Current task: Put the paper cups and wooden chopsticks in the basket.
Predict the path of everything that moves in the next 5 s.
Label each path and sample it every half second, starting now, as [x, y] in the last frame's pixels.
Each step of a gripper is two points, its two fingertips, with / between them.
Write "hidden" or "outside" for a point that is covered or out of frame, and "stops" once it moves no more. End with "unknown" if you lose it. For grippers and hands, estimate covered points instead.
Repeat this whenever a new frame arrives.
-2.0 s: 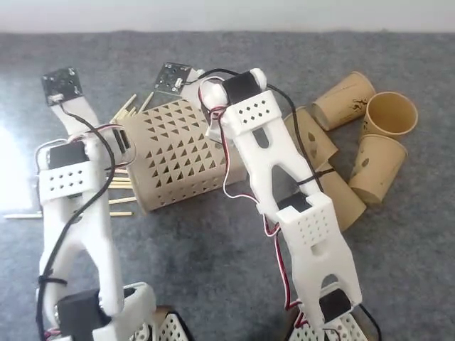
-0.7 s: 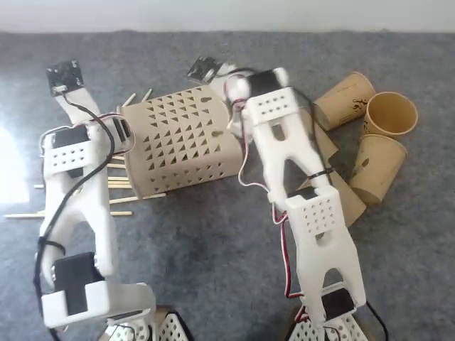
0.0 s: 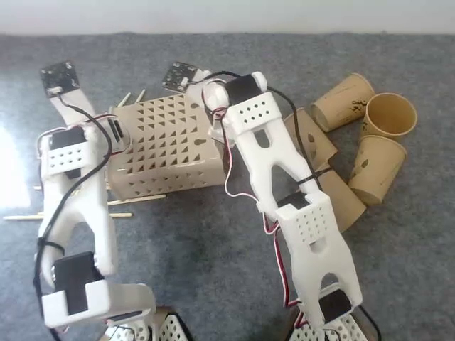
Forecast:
beige perforated basket: [165, 147] [163, 148] [178, 140] [193, 131] [191, 131] [191, 130] [188, 128] [185, 127] [187, 130] stops
left gripper: [114, 158]/[123, 154] [114, 160]/[123, 156] [133, 163]/[142, 161] [151, 166]/[161, 165] [151, 168]/[160, 166] [136, 179]/[145, 177] [106, 206]/[115, 203] [105, 216]/[113, 213] stops
right gripper: [210, 139]/[221, 126] [203, 135]/[213, 122] [192, 126]/[202, 114] [181, 118]/[191, 105] [205, 117]/[214, 106] [211, 116]/[219, 105] [212, 112]/[220, 102] [210, 113]/[218, 103] [207, 115]/[215, 105] [206, 116]/[214, 105] [202, 117]/[213, 105]

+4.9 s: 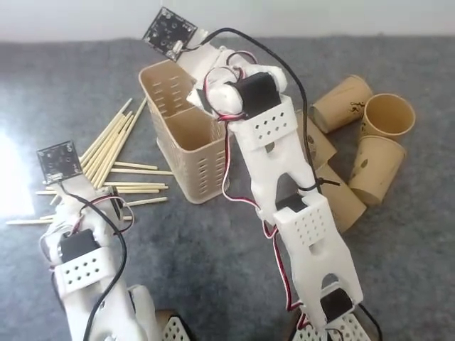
beige perforated basket: [188, 131] [189, 126] [188, 128] [207, 126] [222, 126] [226, 125] stops
left gripper: [107, 218]/[115, 215] [106, 216]/[114, 212] [106, 216]/[114, 212] [108, 217]/[116, 213] [109, 217]/[117, 213] [112, 216]/[120, 213] [119, 214]/[128, 212] [126, 213]/[135, 211] [137, 198]/[148, 196] [155, 162]/[170, 159] [173, 127]/[192, 122]
right gripper: [201, 117]/[212, 105] [207, 115]/[217, 104] [209, 119]/[217, 110] [229, 115]/[235, 106] [241, 113]/[248, 102] [268, 119]/[276, 106] [318, 136]/[328, 127] [369, 154]/[379, 148] [394, 173]/[404, 169] [382, 192]/[391, 190] [369, 212]/[378, 210]

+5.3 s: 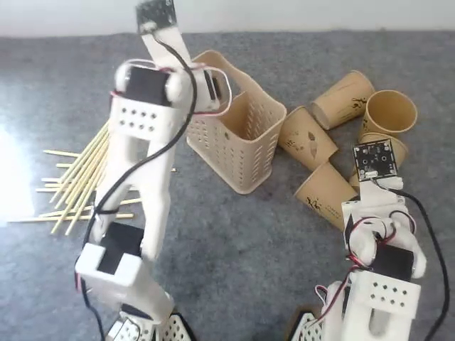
beige perforated basket: [228, 122] [228, 123] [227, 123] [223, 125] [221, 130] [221, 136] [222, 143] stops
left gripper: [183, 106]/[205, 99] [182, 106]/[204, 100] [181, 107]/[203, 100] [180, 117]/[193, 112] [183, 122]/[191, 120] [188, 124]/[196, 125] [193, 125]/[200, 130] [176, 118]/[202, 126] [144, 104]/[201, 116] [121, 128]/[172, 140] [97, 151]/[142, 163]
right gripper: [361, 224]/[370, 222] [357, 225]/[367, 223] [353, 226]/[363, 224] [353, 227]/[362, 224] [352, 227]/[362, 225] [352, 227]/[361, 225] [351, 227]/[361, 225] [351, 228]/[360, 225] [350, 228]/[360, 226] [361, 209]/[370, 207] [371, 191]/[381, 188]

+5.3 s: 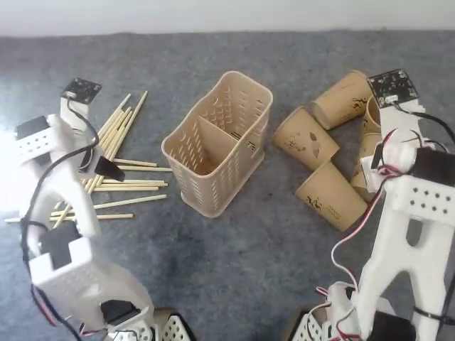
wooden chopstick: [92, 170] [92, 170] [92, 170] [95, 169] [99, 169] [101, 169] [103, 169] [106, 168] stops
left gripper: [82, 166]/[124, 178] [86, 168]/[125, 185] [90, 167]/[123, 182] [100, 166]/[112, 175] [99, 163]/[109, 172] [96, 151]/[104, 158] [96, 130]/[110, 136] [101, 124]/[121, 131] [95, 137]/[115, 143] [80, 156]/[96, 159] [61, 202]/[79, 198]
right gripper: [378, 180]/[387, 177] [378, 179]/[387, 176] [377, 179]/[386, 176] [380, 175]/[389, 172] [397, 147]/[408, 144] [381, 122]/[396, 117] [370, 119]/[390, 109] [371, 126]/[393, 115] [375, 125]/[396, 114] [380, 117]/[401, 107] [373, 118]/[394, 107]

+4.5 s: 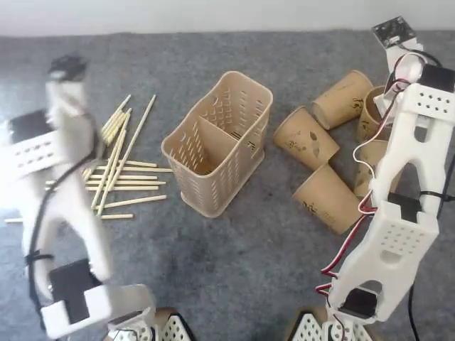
brown paper cup: [385, 117] [385, 118] [382, 118] [381, 117] [381, 117] [380, 117] [380, 117] [380, 117] [380, 117] [375, 115] [360, 98]
wooden chopstick: [109, 166] [107, 166] [108, 169] [108, 171] [108, 171] [108, 171] [108, 171] [107, 171] [103, 171] [96, 164] [101, 148]
left gripper: [80, 156]/[96, 159] [61, 202]/[79, 198] [73, 210]/[89, 203] [75, 212]/[92, 204] [77, 197]/[98, 195] [79, 183]/[104, 185] [81, 175]/[108, 183] [91, 177]/[108, 186] [96, 177]/[105, 182] [91, 168]/[98, 173] [96, 161]/[104, 164]
right gripper: [380, 117]/[401, 107] [373, 118]/[394, 107] [367, 122]/[387, 111] [360, 126]/[378, 116] [361, 127]/[374, 119] [361, 128]/[371, 121] [361, 129]/[368, 123] [361, 129]/[368, 123] [361, 129]/[368, 123] [364, 122]/[371, 116] [354, 109]/[360, 102]

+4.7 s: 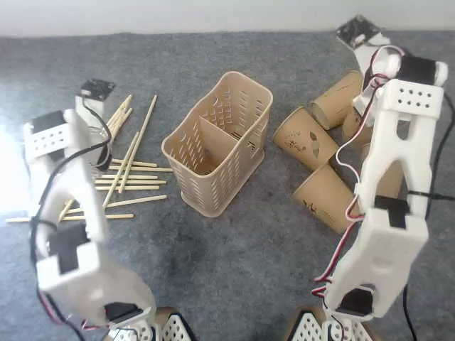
brown paper cup: [372, 114] [354, 90] [337, 66] [297, 72] [256, 80] [243, 93] [238, 104] [236, 109] stops
wooden chopstick: [94, 161] [105, 142] [115, 123] [103, 122] [90, 124] [85, 122] [108, 118] [153, 115] [188, 93] [200, 111] [204, 135]
left gripper: [88, 164]/[95, 168] [101, 160]/[108, 162] [113, 156]/[120, 156] [105, 153]/[113, 154] [96, 151]/[104, 151] [94, 147]/[102, 147] [114, 137]/[122, 137] [154, 126]/[163, 126] [186, 113]/[194, 114] [161, 103]/[183, 102] [128, 106]/[160, 105]
right gripper: [365, 118]/[373, 112] [348, 104]/[354, 96] [330, 90]/[335, 81] [295, 93]/[298, 83] [258, 97]/[260, 87] [247, 103]/[249, 91] [254, 110]/[258, 78] [327, 129]/[343, 96] [352, 160]/[382, 110] [355, 170]/[391, 114] [361, 172]/[396, 121]

